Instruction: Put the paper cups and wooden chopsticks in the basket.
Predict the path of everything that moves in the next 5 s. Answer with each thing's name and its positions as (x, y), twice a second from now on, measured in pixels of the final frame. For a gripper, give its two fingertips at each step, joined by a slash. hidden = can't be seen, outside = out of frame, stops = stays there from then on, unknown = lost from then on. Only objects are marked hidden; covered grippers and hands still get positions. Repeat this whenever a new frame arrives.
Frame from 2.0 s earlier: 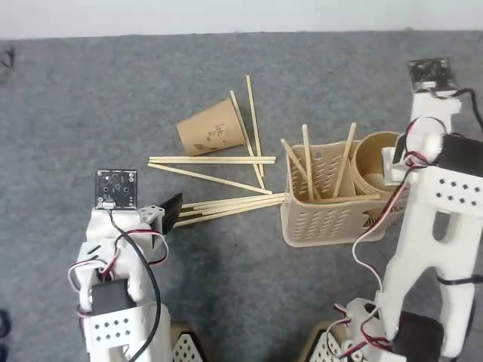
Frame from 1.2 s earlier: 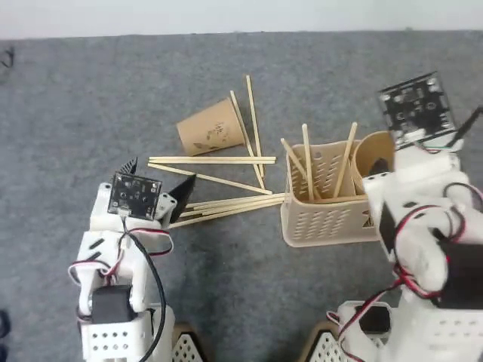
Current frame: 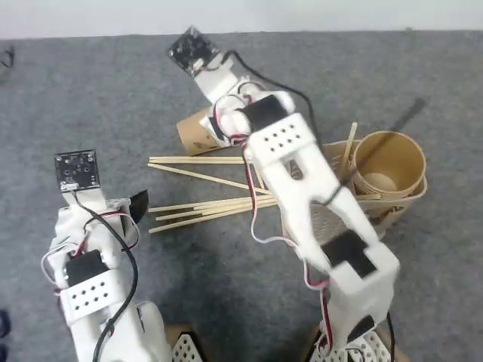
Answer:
brown paper cup: (212, 129) (212, 129) (212, 129) (194, 127) (183, 125) hidden hidden hidden (230, 141) (214, 175) (194, 187)
wooden chopstick: (212, 158) (212, 158) (212, 158) (212, 158) (212, 158) (212, 158) (212, 158) (212, 159) (212, 160) (202, 173) (197, 177)
wooden chopstick: (212, 161) (212, 161) (212, 161) (212, 161) (212, 161) (212, 161) (212, 161) (212, 162) (212, 163) (204, 177) (201, 181)
right gripper: (220, 125)/(235, 113) (222, 129)/(240, 115) (229, 128)/(245, 116) (216, 128)/(232, 117) (212, 130)/(225, 119) (219, 134)/(230, 124) (226, 139)/(235, 130) (229, 136)/(238, 128) (232, 133)/(241, 126) (211, 159)/(221, 149) (200, 170)/(210, 160)

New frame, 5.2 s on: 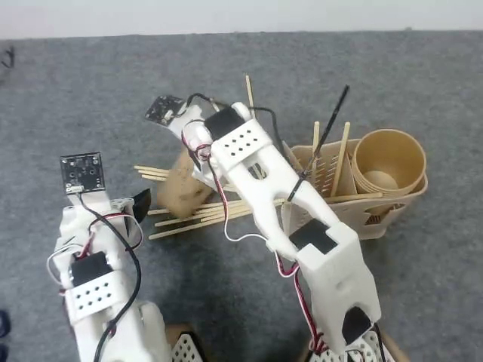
brown paper cup: (186, 185) (179, 187) (172, 189) (157, 187) (146, 184) (126, 200) (112, 213) (109, 215) (106, 218) (110, 218) (98, 180)
left gripper: (100, 194)/(149, 189) (96, 196)/(144, 190) (91, 198)/(139, 191) (76, 204)/(124, 192) (46, 175)/(98, 161) (35, 135)/(97, 123) (47, 139)/(101, 135) (64, 167)/(97, 174) (80, 194)/(92, 214) (101, 219)/(108, 237) (95, 188)/(95, 195)
right gripper: (199, 170)/(209, 160) (191, 172)/(201, 160) (183, 173)/(192, 160) (181, 177)/(190, 163) (183, 169)/(193, 156) (230, 149)/(241, 137) (286, 135)/(306, 123) (329, 127)/(362, 113) (371, 119)/(419, 104) (372, 119)/(439, 100) (365, 121)/(435, 99)

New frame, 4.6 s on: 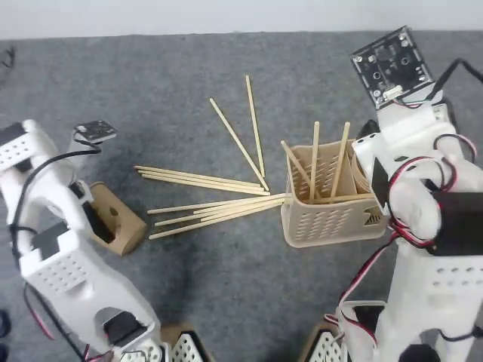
brown paper cup: (111, 218) (95, 170) (103, 161) (156, 131) (209, 101) (266, 77) (359, 122) (384, 143) (389, 156) stops
left gripper: (106, 223)/(112, 241) (92, 179)/(91, 184) (103, 176)/(105, 184) (162, 153)/(165, 161) (220, 130)/(225, 139) (278, 107)/(283, 117) (367, 149)/(371, 159) (391, 165)/(396, 182) (302, 97)/(352, 138) (132, 68)/(212, 103) (142, 157)/(201, 177)
right gripper: (371, 120)/(442, 100) (363, 121)/(433, 99) (356, 127)/(425, 103) (380, 165)/(426, 149) (404, 203)/(428, 196) (423, 233)/(429, 233) (423, 233)/(429, 233) (423, 232)/(429, 232) (436, 215)/(443, 215) (435, 143)/(445, 143) (414, 157)/(423, 158)

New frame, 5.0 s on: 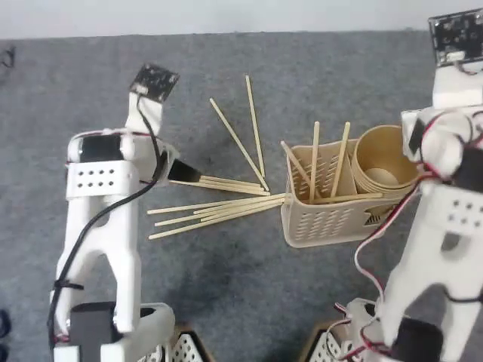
wooden chopstick: (198, 176) (198, 176) (198, 176) (198, 176) (198, 176) (198, 168) (199, 167) (199, 169) (210, 143) (218, 137) (219, 137)
wooden chopstick: (202, 180) (202, 180) (202, 180) (202, 180) (202, 180) (202, 174) (202, 174) (202, 175) (204, 154) stops
wooden chopstick: (205, 185) (205, 185) (205, 185) (205, 185) (205, 185) (206, 179) (206, 179) (206, 180) (205, 177) (201, 190) (200, 196)
left gripper: (142, 157)/(201, 177) (130, 159)/(187, 176) (144, 154)/(175, 190) (160, 151)/(172, 195) (176, 157)/(184, 196) (182, 162)/(188, 188) (184, 161)/(189, 190) (186, 159)/(190, 196) (183, 150)/(190, 170) (181, 156)/(184, 184) (190, 148)/(193, 177)
right gripper: (414, 157)/(423, 158) (411, 161)/(420, 162) (412, 169)/(420, 170) (406, 180)/(414, 180) (397, 186)/(405, 186) stops

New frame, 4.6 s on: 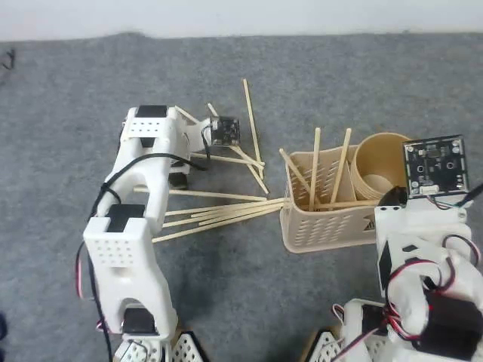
wooden chopstick: (219, 137) (219, 137) (219, 137) (219, 137) (212, 144) (214, 149) (208, 114) hidden (254, 52) (287, 71) (290, 79)
wooden chopstick: (203, 155) (203, 155) (203, 155) (203, 155) (201, 160) (199, 165) (198, 166) (198, 166) (198, 166) hidden hidden
left gripper: (181, 158)/(183, 189) (192, 145)/(196, 175) (204, 132)/(209, 160) (212, 126)/(217, 153) (212, 140)/(214, 151) (211, 147)/(212, 153) (205, 112)/(206, 118) (204, 50)/(209, 53) (252, 40)/(267, 42) (282, 69)/(298, 70) (285, 85)/(301, 86)
right gripper: (396, 186)/(404, 186) (396, 187)/(403, 187) (396, 189)/(403, 189) (395, 189)/(403, 189) (395, 189)/(402, 189) (395, 189)/(402, 189) (395, 189)/(402, 189) (397, 189)/(404, 189) (418, 200)/(426, 200) (419, 207)/(426, 207) (422, 208)/(430, 208)

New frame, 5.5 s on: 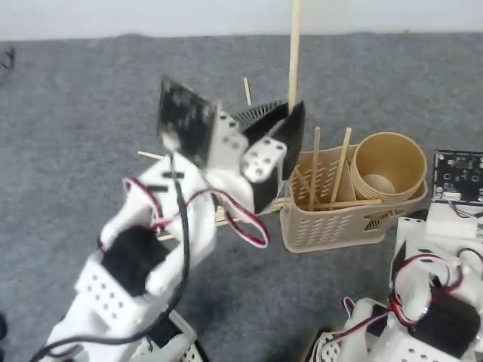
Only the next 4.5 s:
wooden chopstick: (294, 87) (307, 95) (321, 103) (328, 121) (337, 174) (337, 205) stops
left gripper: (288, 101)/(303, 102) (301, 102)/(315, 104) (315, 103)/(327, 107) (324, 114)/(338, 121) (328, 144)/(347, 156) (270, 116)/(300, 129) (175, 85)/(210, 93) (198, 102)/(228, 107) (225, 118)/(251, 123) (236, 129)/(260, 134)
right gripper: (426, 209)/(433, 209) (422, 209)/(430, 209) (419, 210)/(426, 210) stops

